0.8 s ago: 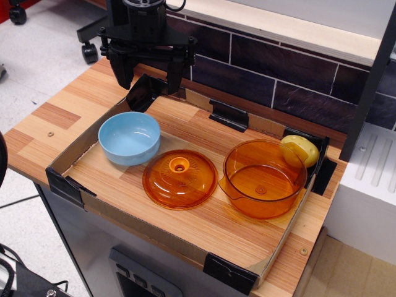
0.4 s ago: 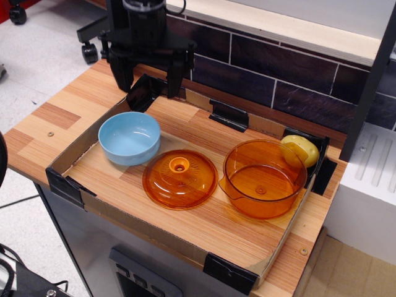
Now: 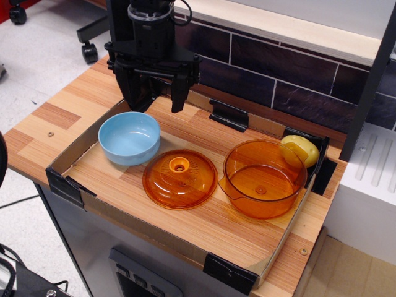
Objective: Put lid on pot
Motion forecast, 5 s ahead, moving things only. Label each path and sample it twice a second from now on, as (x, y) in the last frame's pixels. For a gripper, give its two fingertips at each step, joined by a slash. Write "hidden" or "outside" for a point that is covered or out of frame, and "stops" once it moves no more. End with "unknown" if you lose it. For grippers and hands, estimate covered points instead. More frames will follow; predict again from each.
orange transparent lid: (180, 179) (180, 179) (180, 179) (180, 179) (180, 179) (180, 179) (179, 181) (173, 179) (194, 164) (215, 149) (243, 158)
black robot gripper: (132, 105)/(176, 112) (131, 119)/(176, 129) (137, 135)/(181, 148) (144, 155)/(188, 169) (152, 175)/(196, 189) (158, 172)/(198, 184) (166, 173)/(189, 179) (158, 172)/(182, 177) (179, 156)/(205, 161) (201, 141)/(228, 146) (229, 150)/(257, 155)

